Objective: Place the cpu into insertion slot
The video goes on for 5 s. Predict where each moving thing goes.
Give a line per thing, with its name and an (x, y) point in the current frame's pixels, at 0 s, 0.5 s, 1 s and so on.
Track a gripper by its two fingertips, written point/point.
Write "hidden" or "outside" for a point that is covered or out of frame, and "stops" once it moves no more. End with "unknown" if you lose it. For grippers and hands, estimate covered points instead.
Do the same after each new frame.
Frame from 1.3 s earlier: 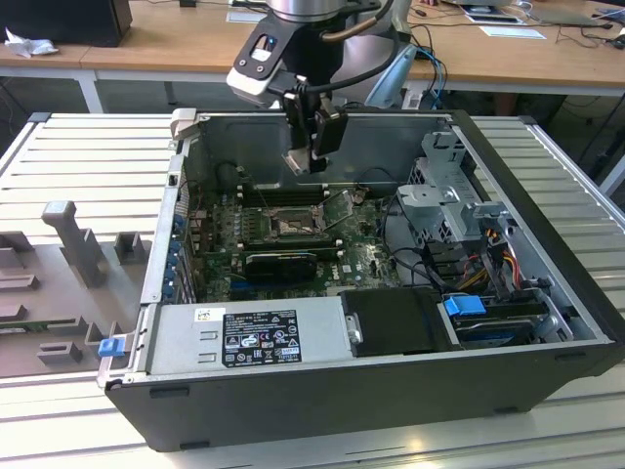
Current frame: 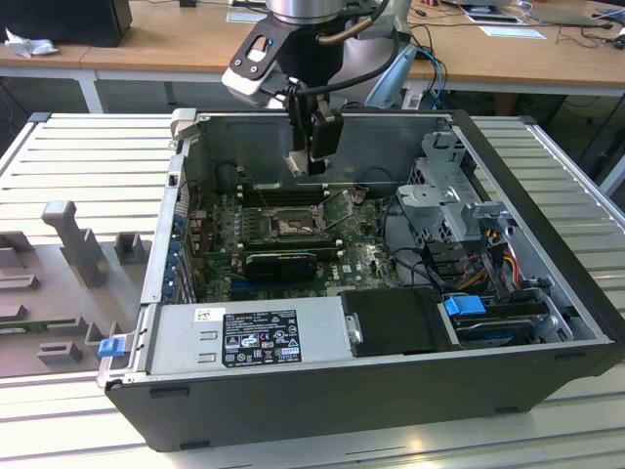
square silver CPU chip: (307, 163) (307, 163) (307, 164) (307, 164) (308, 165) (308, 166) (309, 168) (309, 171) (306, 176) (304, 182) (304, 186)
gripper: (315, 174)/(303, 153) (314, 174)/(303, 153) (314, 174)/(304, 154) (314, 175)/(305, 154) (313, 176)/(306, 155) (312, 177)/(307, 156) (311, 179)/(307, 158) (310, 183)/(307, 162) (307, 189)/(304, 168) (306, 195)/(303, 174) (306, 198)/(303, 177)

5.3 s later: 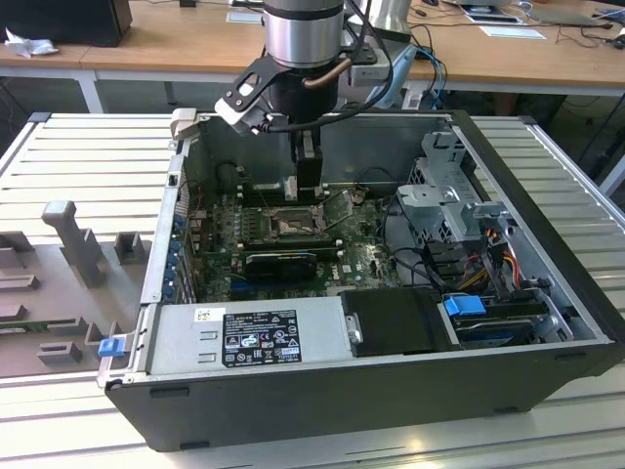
square silver CPU chip: (304, 189) (303, 190) (303, 192) (303, 194) (303, 195) (303, 197) (303, 199) (303, 201) (302, 204) (301, 207) (301, 211)
gripper: (306, 200)/(303, 179) (306, 202)/(303, 180) (306, 203)/(303, 182) (305, 205)/(302, 184) (305, 207)/(302, 186) (305, 209)/(302, 188) (305, 211)/(302, 190) (304, 213)/(302, 192) (303, 217)/(301, 196) (303, 219)/(300, 198) (302, 223)/(299, 202)

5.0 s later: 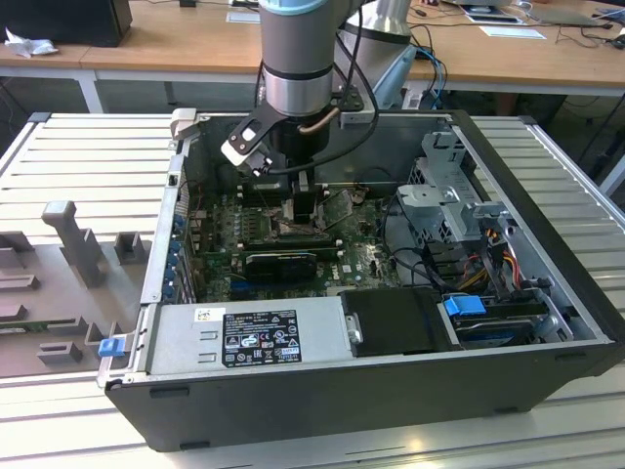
gripper: (302, 223)/(299, 202) (301, 223)/(299, 202) (299, 224)/(296, 204) (297, 229)/(294, 209) (296, 232)/(294, 212) (296, 233)/(294, 214) (296, 234)/(294, 215) (296, 235)/(294, 214) (297, 233)/(294, 210) (297, 228)/(295, 213) (296, 219)/(296, 219)

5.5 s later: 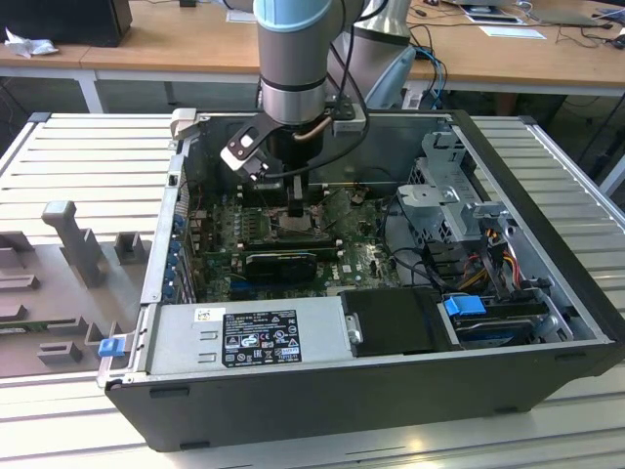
gripper: (296, 216)/(296, 215) (297, 212)/(297, 212) (300, 212)/(300, 211) (300, 212)/(300, 211) (300, 211)/(300, 211) (300, 210)/(300, 210) (300, 210)/(300, 209) (300, 209)/(300, 209) (300, 207)/(300, 206) (300, 203)/(300, 203) (300, 201)/(300, 201)

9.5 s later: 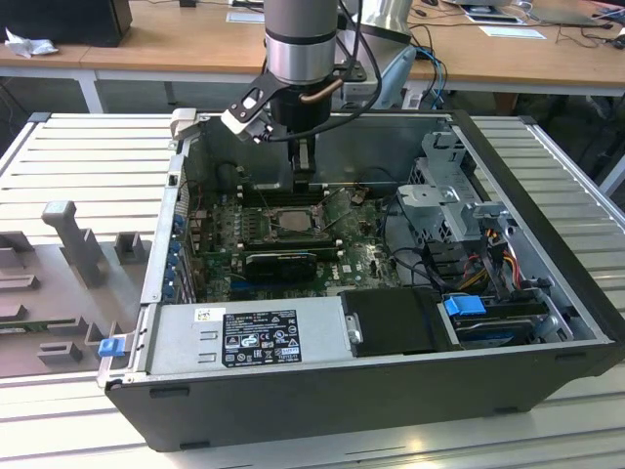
gripper: (301, 192)/(301, 192) (301, 190)/(301, 190) (301, 189)/(301, 189) (301, 187)/(301, 186) (303, 186)/(303, 186) (305, 185)/(305, 185) (306, 184)/(306, 184) (306, 183)/(306, 183) (310, 181)/(310, 181) (316, 181)/(316, 181) (319, 181)/(319, 181)

